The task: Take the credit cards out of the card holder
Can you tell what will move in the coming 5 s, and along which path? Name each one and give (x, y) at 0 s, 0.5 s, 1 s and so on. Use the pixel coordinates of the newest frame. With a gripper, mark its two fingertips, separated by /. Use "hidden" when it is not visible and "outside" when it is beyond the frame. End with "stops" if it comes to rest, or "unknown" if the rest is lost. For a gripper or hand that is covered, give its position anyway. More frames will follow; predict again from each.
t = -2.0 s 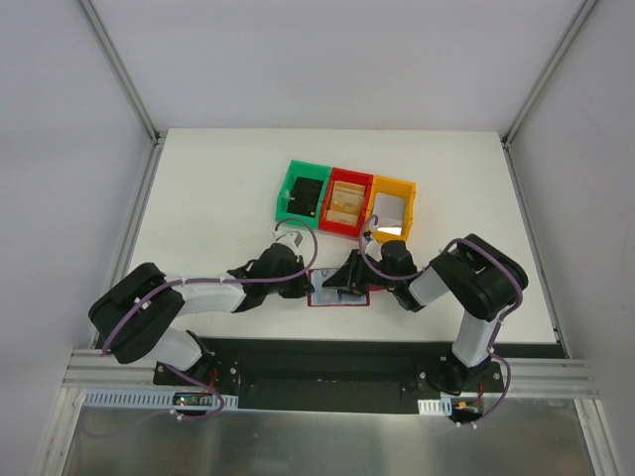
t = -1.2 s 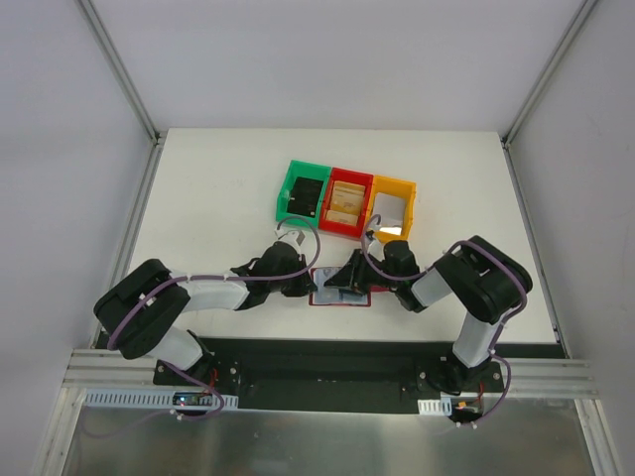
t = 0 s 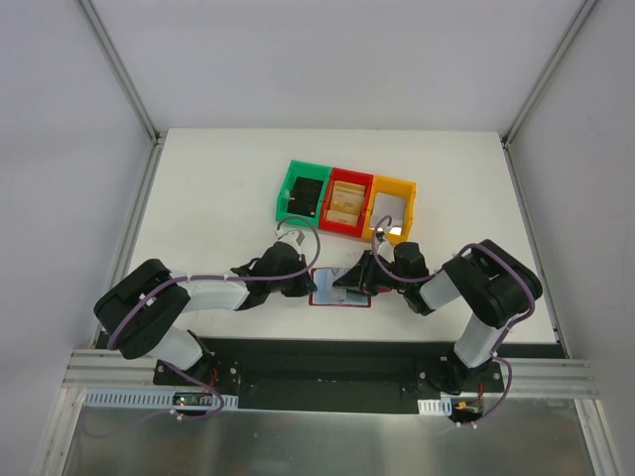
silver credit card: (338, 285) (341, 285) (343, 284) (347, 284) (358, 272) (373, 270) (369, 289) (364, 307) (363, 311) (363, 307) (360, 303)
robot's left gripper: (315, 286)/(315, 286) (314, 286)/(314, 286) (314, 286)/(314, 286) (313, 286)/(313, 286) (300, 282)/(313, 281) (308, 269)/(321, 271) (332, 275)/(337, 286) (346, 284)/(346, 295) (351, 301)/(350, 304) (350, 300)/(350, 300) (348, 297)/(348, 297)
robot's right gripper: (333, 282)/(336, 285) (337, 282)/(339, 283) (340, 283)/(340, 283) (346, 284)/(346, 284) (358, 281)/(358, 281) (378, 265)/(378, 265) (371, 290)/(371, 290) (366, 312)/(366, 312) (363, 313)/(363, 313) (362, 312)/(365, 305) (363, 297)/(364, 295)

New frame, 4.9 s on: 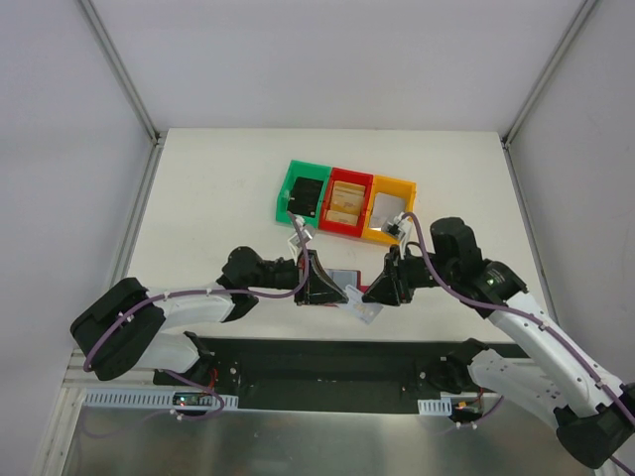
silver credit card: (360, 303) (359, 300) (360, 298) (372, 275) (387, 230) (385, 213) stops
robot's left gripper: (348, 298)/(348, 298) (347, 295)/(347, 295) (347, 295)/(347, 295) (332, 278)/(334, 287) (305, 260)/(311, 270) (307, 270)/(313, 277) (307, 272)/(314, 279) (307, 275)/(314, 281) stops
robot's right gripper: (363, 297)/(365, 294) (363, 297)/(364, 294) (364, 295)/(364, 295) (376, 273)/(376, 273) (400, 229)/(400, 229) (398, 217)/(398, 217) (388, 218)/(388, 218) (388, 220)/(388, 220) (390, 227)/(390, 227) (390, 227)/(390, 227) (392, 221)/(392, 221)

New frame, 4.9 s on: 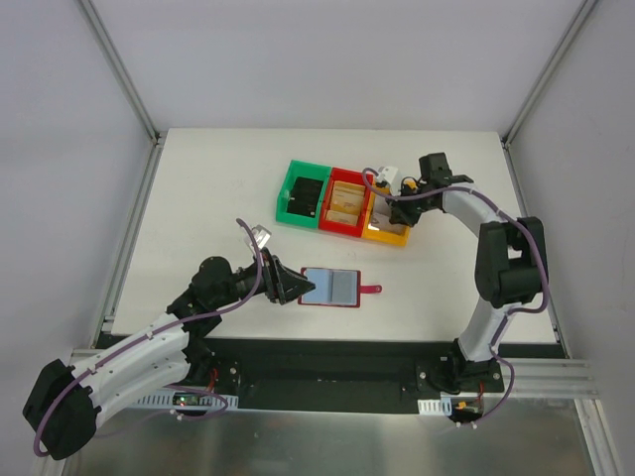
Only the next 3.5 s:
robot's left gripper: (308, 278)/(314, 283) (308, 278)/(314, 283) (308, 278)/(314, 284) (308, 278)/(314, 283) (308, 278)/(314, 283) (306, 279)/(314, 285) (271, 258)/(291, 257) (229, 247)/(253, 232)
robot's right gripper: (392, 221)/(392, 221) (388, 223)/(388, 223) (389, 223)/(389, 223) (394, 217)/(395, 216) (390, 205)/(391, 203) (390, 188)/(397, 181) (370, 231)/(398, 209) (395, 257)/(429, 245)

